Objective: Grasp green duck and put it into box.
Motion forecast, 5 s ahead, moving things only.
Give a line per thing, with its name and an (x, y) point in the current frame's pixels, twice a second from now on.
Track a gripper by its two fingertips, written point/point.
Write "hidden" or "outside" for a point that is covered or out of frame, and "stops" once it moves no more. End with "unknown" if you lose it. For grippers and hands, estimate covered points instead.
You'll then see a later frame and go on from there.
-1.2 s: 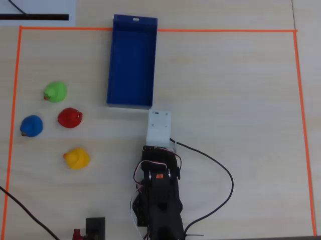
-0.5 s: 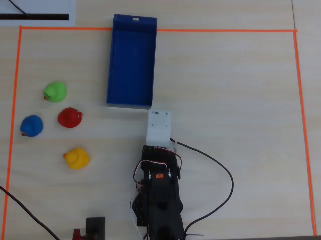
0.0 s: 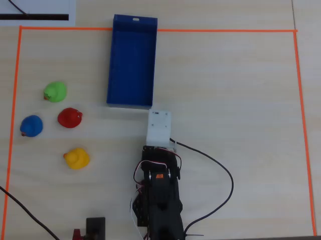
gripper: (156, 148)/(156, 148) (156, 148)/(156, 148) (156, 148)/(156, 148) (164, 141)/(163, 140) (139, 118)/(122, 110) (78, 109)/(41, 102) (71, 96)/(37, 90) (69, 93)/(36, 85) (71, 96)/(40, 87) (64, 97)/(55, 94) (78, 66)/(73, 64)

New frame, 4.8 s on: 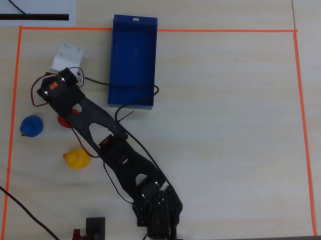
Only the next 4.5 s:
green duck: hidden (159, 59) (157, 64) hidden hidden (122, 89) (122, 87) stops
blue box: (133, 62) (133, 62) (131, 62) (128, 62) (125, 62) stops
gripper: (65, 91)/(60, 90) (134, 52)/(129, 49) (148, 75)/(144, 72) (128, 71)/(124, 68) (126, 77)/(122, 74) (126, 82)/(110, 71) (138, 59)/(130, 55) (152, 106)/(152, 106) (153, 129)/(153, 129) (154, 147)/(154, 147)

